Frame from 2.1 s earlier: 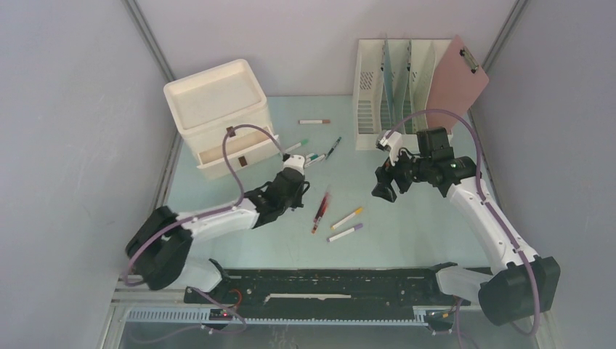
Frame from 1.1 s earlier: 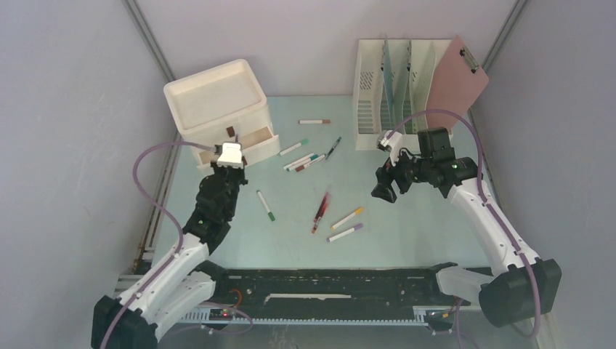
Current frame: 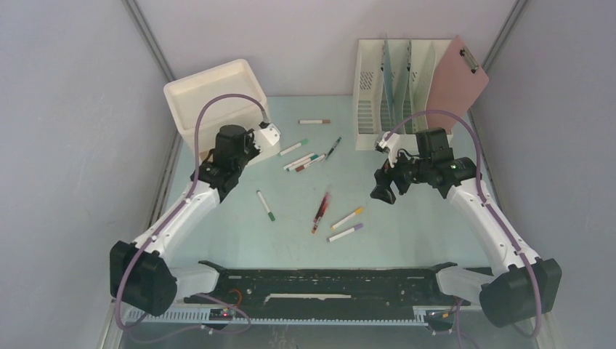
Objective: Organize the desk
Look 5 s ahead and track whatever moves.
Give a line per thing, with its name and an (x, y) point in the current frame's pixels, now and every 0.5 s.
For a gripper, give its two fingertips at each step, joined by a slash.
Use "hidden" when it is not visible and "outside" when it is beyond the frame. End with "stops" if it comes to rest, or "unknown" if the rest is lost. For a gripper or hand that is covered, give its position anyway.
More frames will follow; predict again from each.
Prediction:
robot's left gripper: (240, 142)/(240, 142) (231, 136)/(241, 147) (224, 125)/(249, 142) (240, 144)/(267, 153) (265, 169)/(286, 171) (288, 191)/(307, 195) (310, 188)/(321, 192) (318, 202)/(327, 205) (321, 201)/(330, 205) (317, 202)/(328, 207) (320, 199)/(326, 202)
robot's right gripper: (371, 195)/(382, 176) (371, 195)/(382, 176) (376, 191)/(388, 174) (381, 188)/(394, 171) (389, 184)/(403, 168) (389, 183)/(403, 168) (378, 190)/(391, 171) (374, 192)/(387, 172) (378, 190)/(391, 170) (377, 191)/(390, 171) (374, 192)/(386, 172)

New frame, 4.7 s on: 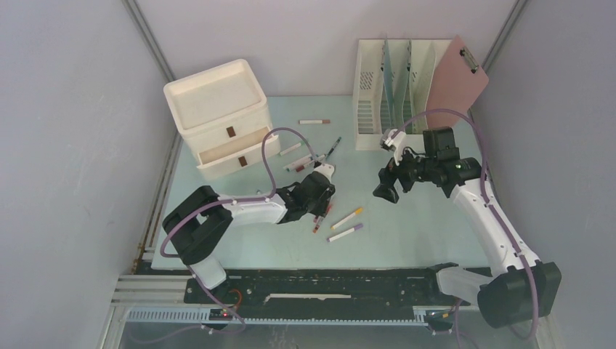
robot's left gripper: (318, 202)/(327, 205) (319, 202)/(324, 205) (322, 204)/(322, 204) (315, 205)/(315, 205) (297, 184)/(297, 184) (263, 153)/(263, 153) (246, 145)/(246, 145) (244, 141)/(244, 141) (241, 136)/(242, 137) (235, 131)/(240, 135) (231, 134)/(257, 142)

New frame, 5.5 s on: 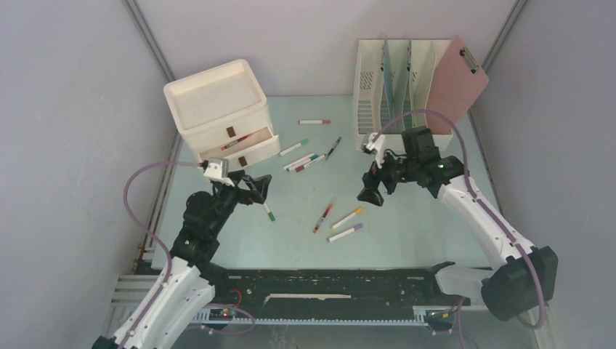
dark green pen: (332, 149) (332, 149) (332, 149) (332, 149) (332, 149) (333, 149) (340, 154) (348, 159) (356, 164) (362, 176) (359, 181)
robot's left gripper: (245, 170)/(269, 174) (232, 171)/(257, 178) (220, 185)/(248, 191) (218, 186)/(246, 191) (217, 186)/(245, 190) (216, 186)/(245, 191) (216, 186)/(244, 191) (219, 187)/(247, 192) (262, 189)/(277, 198) (304, 167)/(315, 177) (326, 152)/(334, 162)
robot's right gripper: (358, 197)/(368, 175) (317, 148)/(338, 135) (319, 130)/(332, 127) (327, 142)/(338, 140) (329, 144)/(339, 142) (334, 147)/(341, 146) (339, 148)/(340, 148) (342, 159)/(342, 159) (349, 158)/(349, 158) (358, 173)/(358, 173) (355, 178)/(355, 178)

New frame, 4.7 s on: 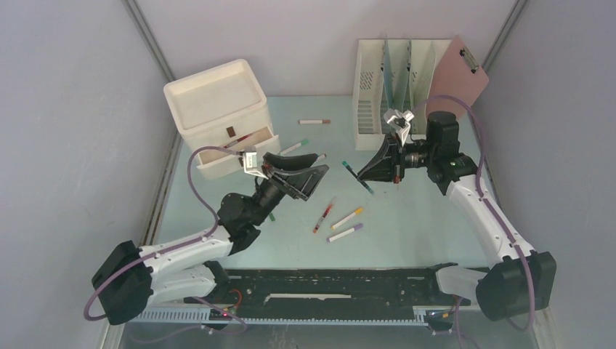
dark green pen: (361, 180) (358, 182) (357, 182) (328, 173) (278, 168) hidden hidden hidden hidden hidden hidden
robot's left gripper: (317, 154)/(326, 165) (336, 155)/(343, 163) (348, 162)/(351, 165) (343, 164)/(343, 164) (273, 153)/(273, 153) (243, 148)/(243, 148) (236, 126)/(236, 126) (237, 117)/(237, 117) (237, 122)/(237, 122) (230, 119)/(257, 128) (241, 128)/(269, 132)
robot's right gripper: (357, 176)/(357, 176) (354, 178)/(354, 178) (354, 178)/(354, 178) (355, 186)/(352, 172) stops

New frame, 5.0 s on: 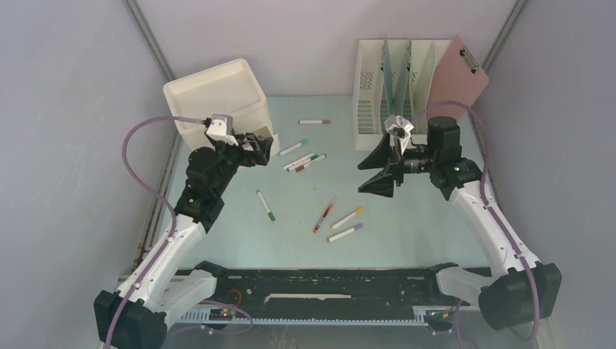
orange-red pen: (324, 215) (324, 215) (324, 215) (324, 215) (324, 215) hidden hidden hidden (321, 187) (334, 174) (326, 169)
robot's left gripper: (245, 134)/(271, 137) (272, 169)/(291, 171) (295, 202)/(319, 210) (303, 205)/(328, 213) (317, 210)/(329, 214) (321, 215)/(327, 218) (325, 216)/(325, 216) (317, 204)/(317, 204) (318, 189)/(318, 189) (333, 176)/(333, 176) (332, 175)/(332, 175)
robot's right gripper: (358, 187)/(358, 166) (369, 186)/(373, 164) (375, 203)/(383, 180) (378, 203)/(387, 179) (378, 202)/(388, 178) (379, 202)/(389, 178) (378, 203)/(388, 178) (368, 212)/(373, 187) (353, 218)/(355, 198) (344, 217)/(344, 198) (347, 221)/(348, 199)

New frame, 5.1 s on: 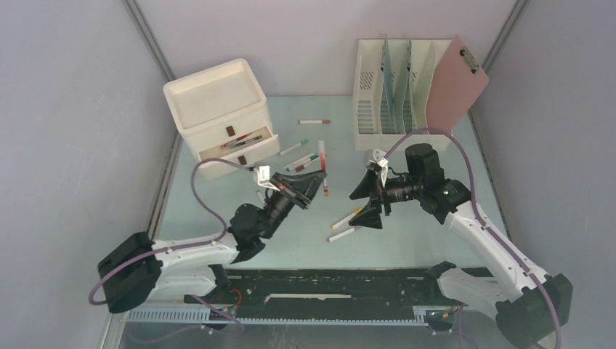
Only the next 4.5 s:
orange-red pen: (323, 169) (288, 161) hidden hidden hidden hidden hidden hidden (245, 143) (245, 143)
robot's left gripper: (324, 172)/(324, 172) (285, 165)/(285, 165) (260, 159)/(260, 159) (238, 151)/(238, 151) (235, 146)/(235, 146) (234, 137)/(234, 137) (228, 130)/(233, 135) (219, 122)/(246, 135) (235, 155)/(263, 159) (237, 171)/(261, 168)
robot's right gripper: (349, 222)/(349, 198) (354, 222)/(358, 195) (357, 221)/(361, 194) stops

